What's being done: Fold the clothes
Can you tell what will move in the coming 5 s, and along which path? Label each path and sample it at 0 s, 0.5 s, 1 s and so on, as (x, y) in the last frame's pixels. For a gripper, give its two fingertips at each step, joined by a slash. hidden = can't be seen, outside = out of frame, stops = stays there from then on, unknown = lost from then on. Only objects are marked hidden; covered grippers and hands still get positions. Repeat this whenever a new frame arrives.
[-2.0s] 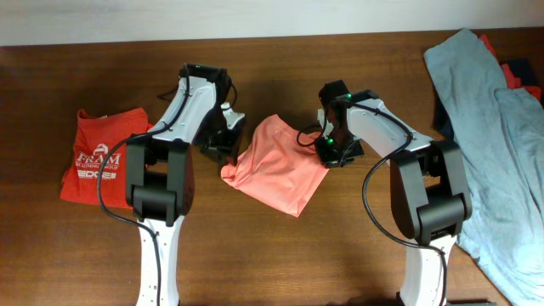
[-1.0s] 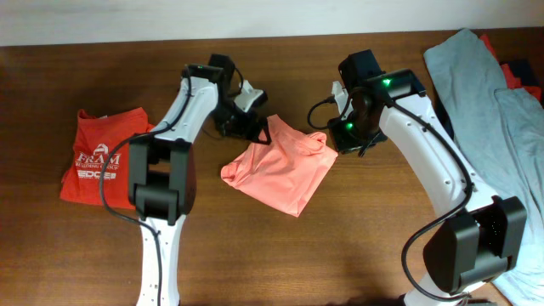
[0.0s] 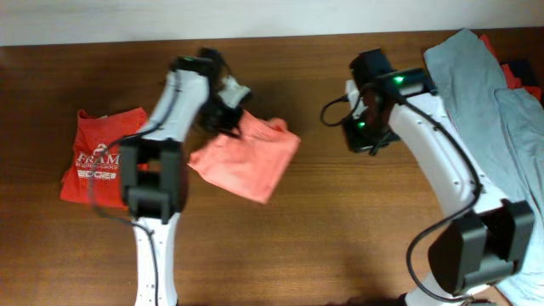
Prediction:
salmon pink shirt: (246, 156) (160, 143) (118, 147) (112, 152) stops
robot's left gripper: (239, 135)/(241, 135) (152, 123)/(153, 123) (108, 131)/(110, 130) (79, 138)/(103, 132) (71, 147)/(110, 131) (128, 122)/(164, 113) (202, 113)/(240, 123) (184, 109)/(228, 122) (153, 164)/(203, 180) (140, 202)/(191, 215) (140, 205)/(191, 218)
robot's right gripper: (356, 146)/(363, 144) (384, 140)/(391, 139) (384, 140)/(391, 139) (384, 141)/(391, 140) (384, 142)/(391, 141) (356, 136)/(398, 131) (364, 128)/(406, 127) (389, 149)/(437, 149) (395, 191)/(445, 189) (393, 192)/(441, 190) (389, 190)/(437, 189)

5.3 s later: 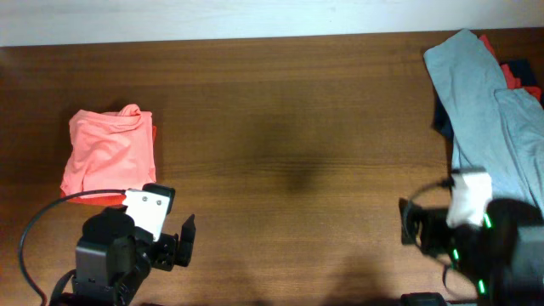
robot's left gripper: (140, 206)/(191, 218) (140, 206)/(191, 219) (140, 206)/(191, 219) (140, 206)/(191, 219) (140, 206)/(191, 219) (140, 206)/(191, 219) (134, 211)/(187, 222) (137, 220)/(187, 226) (137, 189)/(186, 190) (143, 194)/(189, 196) (143, 194)/(189, 196)
robot's right gripper: (401, 201)/(453, 198) (390, 217)/(439, 209) (370, 185)/(414, 175) (366, 191)/(408, 182) stops

